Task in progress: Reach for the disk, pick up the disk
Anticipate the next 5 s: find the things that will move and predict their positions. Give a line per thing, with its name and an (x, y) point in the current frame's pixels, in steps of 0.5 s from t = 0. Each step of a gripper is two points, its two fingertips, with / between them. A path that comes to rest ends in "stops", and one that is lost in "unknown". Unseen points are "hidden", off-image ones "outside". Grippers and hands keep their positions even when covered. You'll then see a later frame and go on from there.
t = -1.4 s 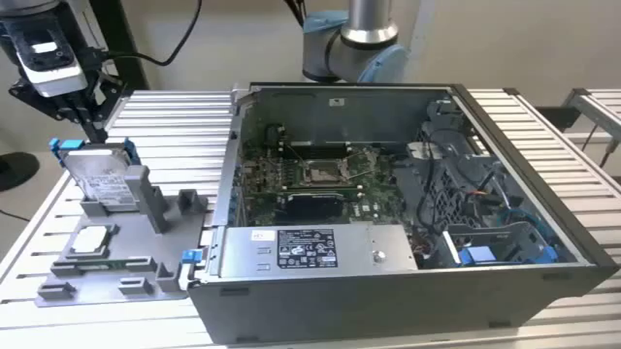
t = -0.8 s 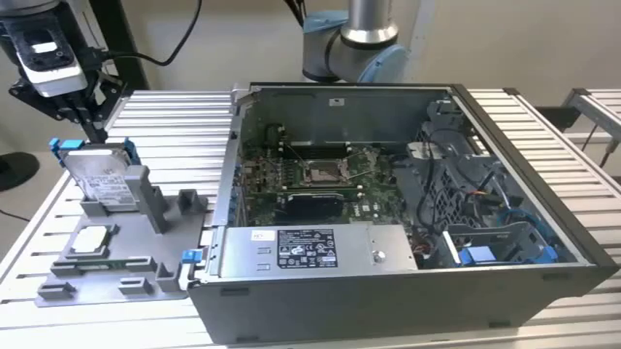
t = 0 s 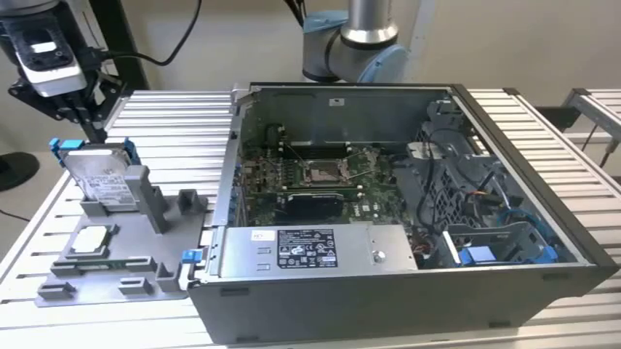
black two-finger gripper: (98, 144)/(102, 142) (92, 143)/(96, 141) (86, 141)/(91, 139) (80, 140)/(85, 138) (74, 139)/(79, 137) (68, 138)/(74, 136) (66, 137)/(72, 136) stops

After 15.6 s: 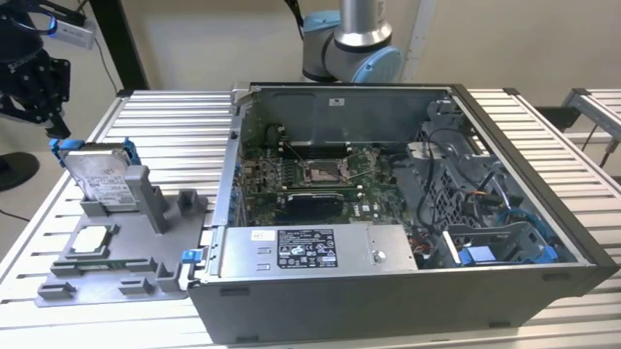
black two-finger gripper: (60, 139)/(65, 136) (60, 139)/(65, 136) (61, 139)/(66, 136) (61, 139)/(66, 136) (61, 139)/(66, 136) (58, 142)/(68, 132) (52, 146)/(71, 127) (54, 149)/(73, 129) (55, 152)/(74, 130) (57, 154)/(76, 132) (59, 157)/(78, 135)

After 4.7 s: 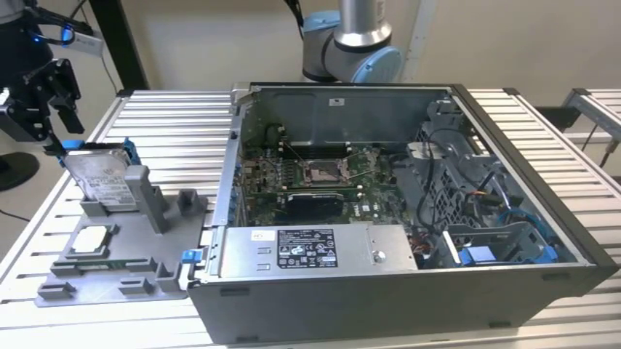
black two-finger gripper: (57, 155)/(77, 133) (61, 159)/(79, 136) (64, 163)/(82, 140) (67, 166)/(85, 143) (70, 170)/(88, 147) (74, 174)/(91, 151) (78, 178)/(94, 155) (79, 181)/(96, 158) (81, 183)/(97, 160) (83, 183)/(97, 163) (85, 180)/(95, 166)

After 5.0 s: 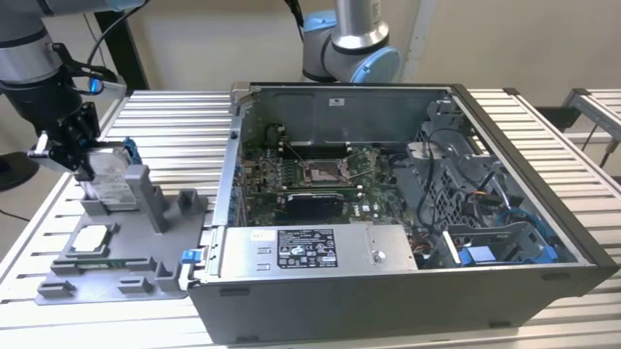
hard disk in blue caddy: (107, 174) (107, 174) (108, 174) (108, 174) (106, 170) (103, 166) (101, 160) (99, 155) (97, 150) (95, 145) (93, 140)
black two-finger gripper: (85, 180)/(95, 166) (86, 180)/(95, 166) (86, 179)/(95, 167) (86, 179)/(95, 167) (84, 176)/(93, 163) (81, 171)/(90, 159) (77, 166)/(86, 153) (72, 160)/(82, 147) (69, 155)/(79, 142) (65, 150)/(75, 138) (62, 145)/(72, 132)

